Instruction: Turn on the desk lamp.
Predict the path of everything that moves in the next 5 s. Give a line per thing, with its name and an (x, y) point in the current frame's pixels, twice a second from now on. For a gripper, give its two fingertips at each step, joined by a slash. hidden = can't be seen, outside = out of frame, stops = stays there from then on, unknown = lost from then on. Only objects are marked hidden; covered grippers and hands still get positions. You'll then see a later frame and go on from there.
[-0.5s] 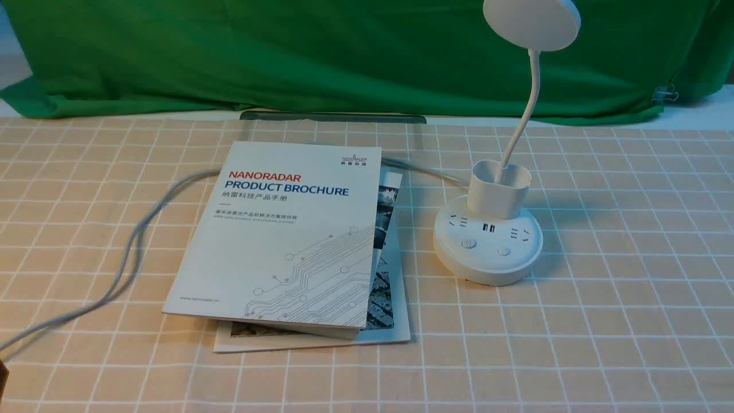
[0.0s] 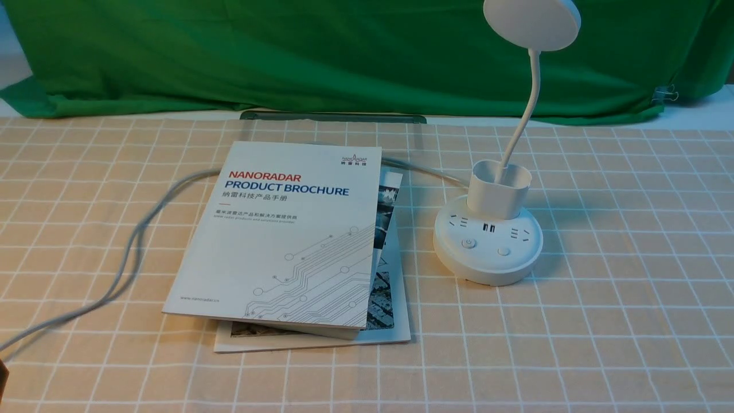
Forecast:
robot's right gripper: outside outside outside outside outside outside (694, 174)/(697, 172) (544, 240)/(546, 238) (516, 244)/(518, 242) (508, 249)/(510, 247) (506, 255)/(508, 253)

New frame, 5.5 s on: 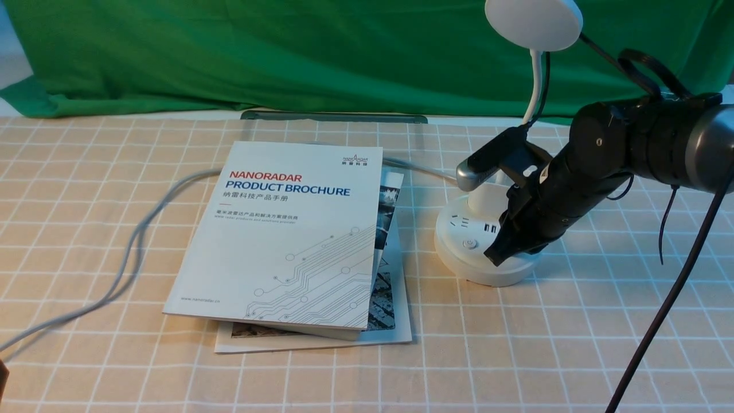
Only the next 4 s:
robot's right gripper: (503, 256)/(505, 255) (610, 184)/(613, 182) outside outside outside outside stops

